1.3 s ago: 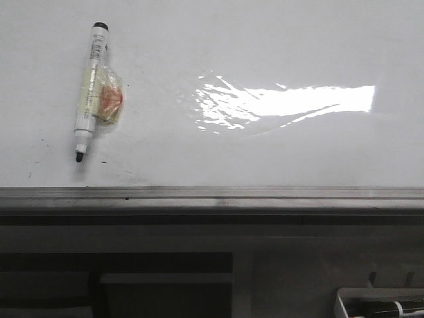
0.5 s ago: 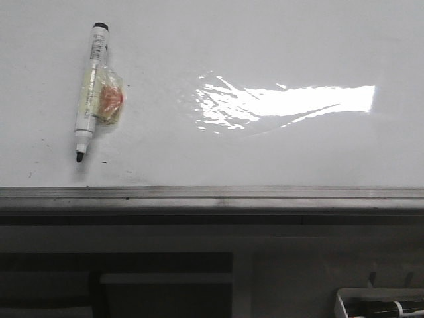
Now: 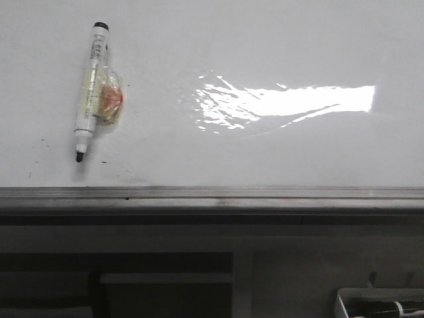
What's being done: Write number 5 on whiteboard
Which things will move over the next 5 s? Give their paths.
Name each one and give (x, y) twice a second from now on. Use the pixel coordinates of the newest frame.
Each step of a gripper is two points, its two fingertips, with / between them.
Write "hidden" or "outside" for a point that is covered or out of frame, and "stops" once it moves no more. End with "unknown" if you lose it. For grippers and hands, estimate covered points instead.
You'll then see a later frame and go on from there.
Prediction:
white marker with taped red magnet: (93, 93) (93, 93) (93, 93) (93, 93) (109, 87) (174, 67) (195, 68) (208, 57) (192, 28) (171, 7) (171, 13)
robot's left gripper: outside outside outside (34, 105)/(62, 95) (97, 148)/(106, 146) (137, 143)/(137, 155) (153, 130)/(153, 143) (155, 126)/(154, 139) (136, 50)/(135, 62) (118, 48)/(116, 60) (117, 51)/(114, 64)
robot's right gripper: outside outside outside outside outside outside (193, 5)/outside outside outside outside outside

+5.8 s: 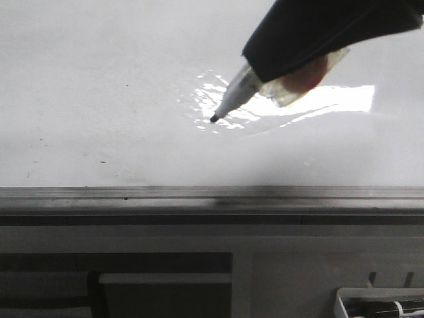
white marker with taped red magnet: (291, 54) (248, 31) (257, 34) (264, 42) (268, 64) (292, 62) (272, 40) (256, 38) (255, 53) (266, 40) (283, 19)
robot's right gripper: (274, 14)/(288, 9) outside outside (263, 15)/(277, 10) (261, 46)/(275, 42) (310, 46)/(324, 41) (272, 95)/(287, 90) (261, 20)/(276, 16) (259, 30)/(274, 28) (278, 27)/(292, 24) (327, 15)/(343, 13)

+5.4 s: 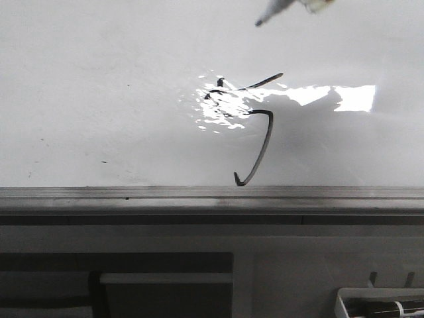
white marker with taped red magnet: (297, 2) (259, 11) (221, 20) (184, 29) (153, 30) (122, 30) (116, 60) (125, 76) (131, 89) (133, 95) (133, 95)
robot's left gripper: outside (33, 25)/(12, 37) (141, 110)/(142, 141) (147, 125)/(147, 133) (150, 122)/(150, 129) (129, 85)/(135, 84) (123, 134)/(130, 132) (131, 150)/(139, 149) (126, 152)/(144, 149) (117, 152)/(168, 140) outside

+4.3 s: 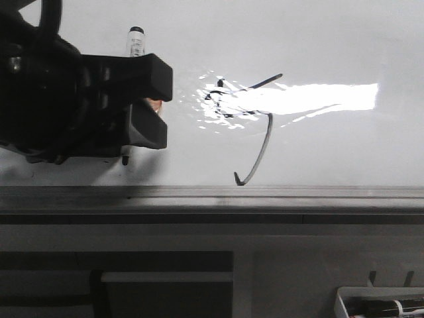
robot's left gripper: (121, 153)/(159, 144) (93, 95)/(144, 77) outside outside outside outside stops

